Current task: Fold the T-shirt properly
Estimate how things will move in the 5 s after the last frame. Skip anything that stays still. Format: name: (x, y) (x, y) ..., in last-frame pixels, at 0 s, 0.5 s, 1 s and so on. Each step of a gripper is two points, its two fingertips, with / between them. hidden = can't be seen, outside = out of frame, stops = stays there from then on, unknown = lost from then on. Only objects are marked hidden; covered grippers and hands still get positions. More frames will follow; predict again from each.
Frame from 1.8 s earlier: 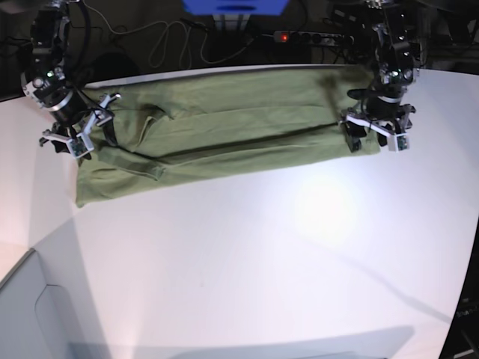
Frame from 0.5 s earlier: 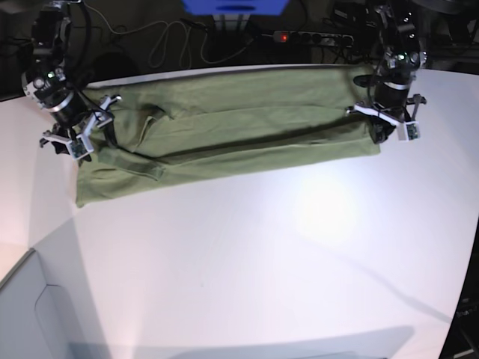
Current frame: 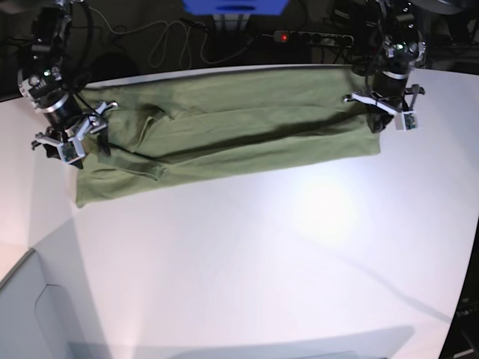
green T-shirt: (223, 131) (223, 131) (223, 131) (223, 131) (223, 131) (223, 131) (223, 131) (223, 131) (223, 131) (223, 133) (202, 135)
robot's left gripper: (389, 130)/(388, 130) (396, 120)/(379, 124) (403, 125)/(384, 128) (403, 124)/(384, 127) (404, 127)/(385, 131) (418, 116)/(395, 123) (408, 107)/(387, 115) (392, 102)/(373, 110) (392, 103)/(374, 111) (382, 108)/(380, 108) (318, 135)/(315, 135)
robot's right gripper: (100, 160)/(77, 168) (124, 181)/(100, 193) (136, 192)/(114, 203) (137, 170)/(116, 181) (110, 170)/(87, 182) (124, 159)/(102, 166) stops

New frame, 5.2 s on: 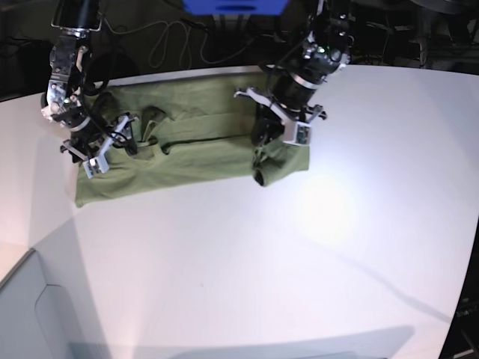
green T-shirt: (192, 135) (182, 136) (177, 136) (177, 137) (177, 136) (177, 136) (176, 135) (176, 135) (183, 135) (206, 137) (224, 138)
robot's left gripper: (275, 143)/(273, 142) (226, 146)/(224, 145) (204, 150)/(202, 149) (203, 154)/(185, 146) (236, 154)/(217, 145) (295, 142)/(277, 140) stops
robot's right gripper: (126, 157)/(102, 164) (126, 157)/(101, 164) (126, 157)/(101, 164) (126, 156)/(101, 164) (122, 160)/(97, 169) (98, 167)/(69, 170) (95, 156)/(67, 156) (98, 157)/(96, 157) (106, 176)/(104, 176) (204, 178)/(202, 179) (253, 162)/(252, 164)

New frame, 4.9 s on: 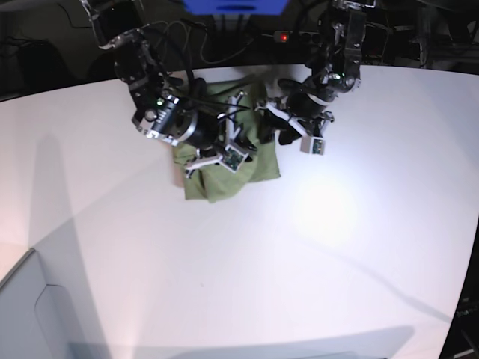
robot's left gripper: (295, 141)/(278, 140) (295, 142)/(278, 141) (303, 144)/(285, 141) (355, 149)/(337, 149) (386, 150)/(368, 152) (388, 149)/(371, 152) (395, 149)/(377, 152) (405, 137)/(388, 140) (404, 134)/(387, 137) stops
robot's right gripper: (247, 159)/(245, 161) (246, 164)/(244, 166) (241, 161)/(218, 185) (198, 158)/(171, 177) (187, 161)/(184, 163) (227, 127)/(226, 128) (253, 95)/(233, 125) (218, 159)/(193, 182) (205, 177)/(204, 178) (237, 182)/(233, 184) (242, 171)/(226, 185)

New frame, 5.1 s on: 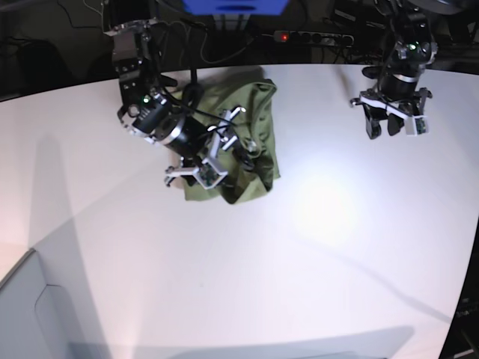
green T-shirt: (227, 138) (227, 138) (228, 138) (228, 138) (228, 138) (228, 138) (229, 138) (229, 138) (228, 138) (226, 134) (207, 138)
robot's left gripper: (402, 133)/(385, 136) (402, 132)/(385, 135) (402, 129)/(385, 133) (404, 138)/(378, 144) (394, 133)/(367, 140) (321, 137)/(293, 140) (283, 129)/(268, 130) (274, 130)/(271, 130) (275, 129)/(273, 129) (280, 134)/(277, 133) (252, 172)/(251, 170)
robot's right gripper: (242, 174)/(225, 187) (260, 165)/(245, 176) (267, 152)/(253, 166) (264, 127)/(251, 140) (252, 143)/(237, 157) (171, 164)/(143, 176) (171, 162)/(143, 173) (182, 178)/(182, 178) (179, 162)/(179, 162) (121, 175)/(121, 175) (92, 165)/(91, 165)

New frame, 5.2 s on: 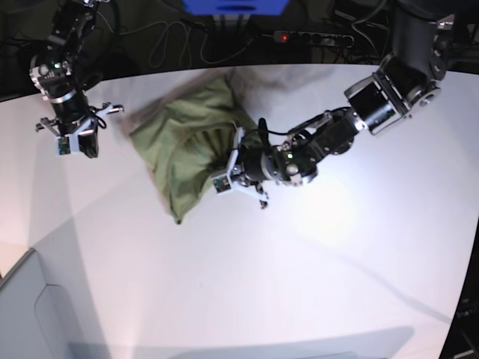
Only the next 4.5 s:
green T-shirt: (195, 142) (188, 151) (195, 151) (204, 150) (199, 146) stops
robot's left gripper: (229, 175)/(228, 173) (203, 194)/(204, 184) (216, 233)/(213, 205) (319, 256)/(300, 234) (425, 180)/(401, 171) (421, 142)/(397, 133) (412, 104)/(398, 98) (379, 17)/(379, 17) (340, 3)/(340, 3) (326, 12)/(326, 12)
robot's right gripper: (87, 159)/(87, 159) (90, 150)/(89, 150) (108, 161)/(108, 161) (142, 156)/(141, 156) (141, 136)/(140, 136) (151, 125)/(150, 125) (121, 108)/(120, 108) (133, 21)/(132, 21) (166, 31)/(166, 31) (152, 33)/(151, 33)

